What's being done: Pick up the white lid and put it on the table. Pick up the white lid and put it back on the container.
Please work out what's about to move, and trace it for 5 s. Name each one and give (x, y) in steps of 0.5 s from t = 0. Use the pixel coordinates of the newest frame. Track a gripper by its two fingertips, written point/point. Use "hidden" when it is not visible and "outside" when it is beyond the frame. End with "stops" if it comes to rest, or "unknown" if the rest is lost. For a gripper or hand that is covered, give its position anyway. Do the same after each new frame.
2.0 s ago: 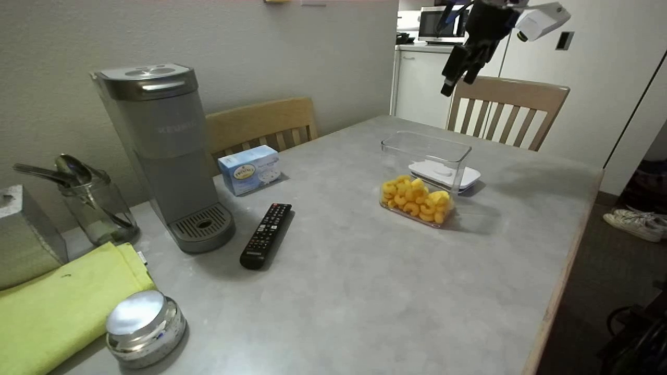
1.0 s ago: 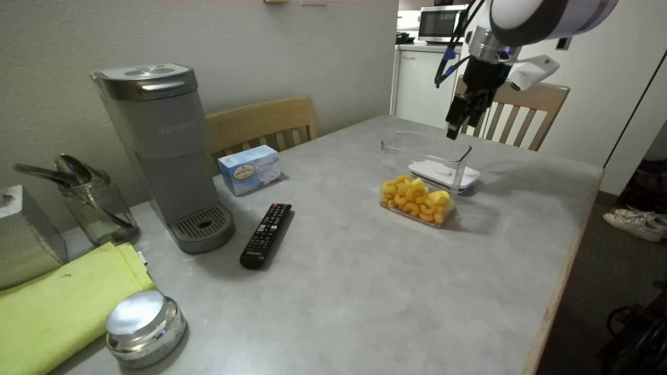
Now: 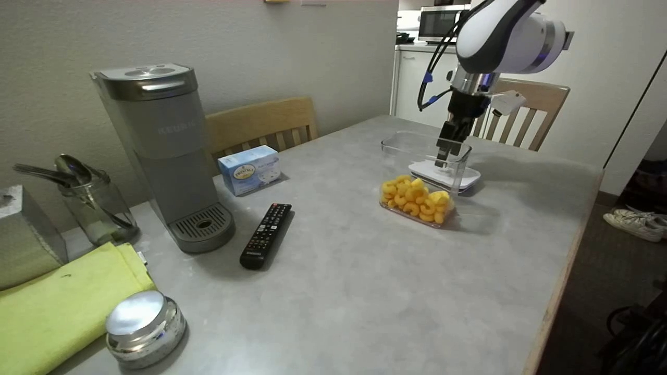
white lid: (444, 175) (445, 175) (445, 175) (446, 175) (448, 174) (449, 173) (449, 173) (448, 173) (448, 173) (448, 173) (446, 159)

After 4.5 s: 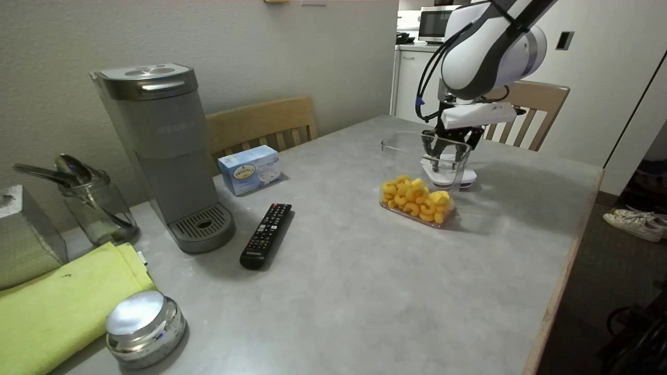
white lid: (448, 173) (446, 158) (443, 143) (440, 129) (437, 115) (431, 107) (426, 110) (421, 120) (418, 128) (420, 130) (423, 133)
gripper: (456, 163)/(438, 166) (451, 155)/(434, 159) (447, 136)/(433, 141) (445, 119)/(432, 125) (441, 106)/(430, 113) (435, 97)/(426, 104) (428, 99)/(421, 106) (421, 109)/(415, 115) (420, 120)/(413, 126) (421, 121)/(415, 128) (426, 123)/(420, 129)

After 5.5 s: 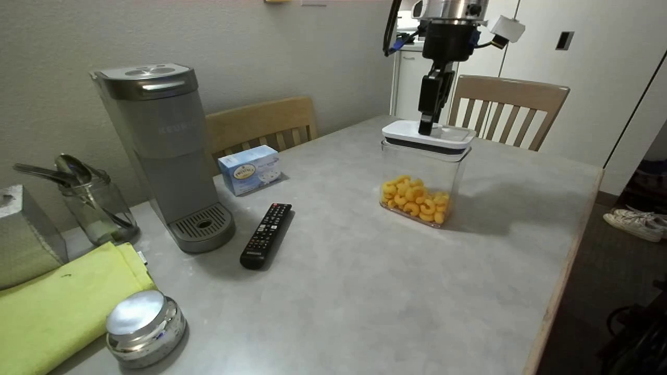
gripper: (430, 126)/(424, 133) (433, 131)/(427, 138) (433, 132)/(428, 139) (434, 124)/(426, 134) (435, 115)/(427, 124) (438, 123)/(435, 126) (439, 127)/(439, 128) (437, 127)/(437, 127) (434, 132)/(434, 133) (431, 138)/(431, 138) (427, 140)/(427, 140)

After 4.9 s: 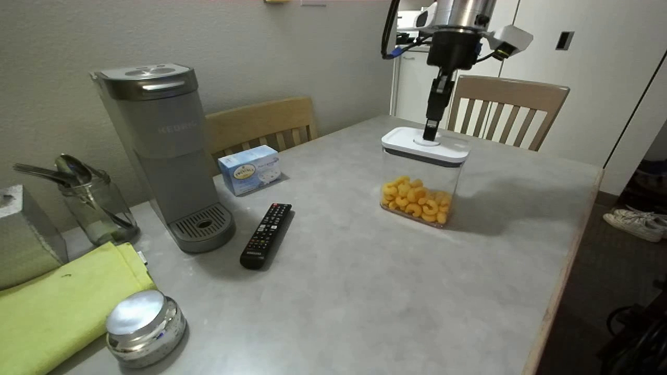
gripper: (428, 139)/(428, 139) (425, 140)/(425, 140) (425, 140)/(425, 140) (426, 139)/(426, 139) (427, 138)/(427, 138) (426, 130)/(426, 130) (423, 106)/(423, 106) (421, 91)/(421, 91) (421, 87)/(421, 91) stops

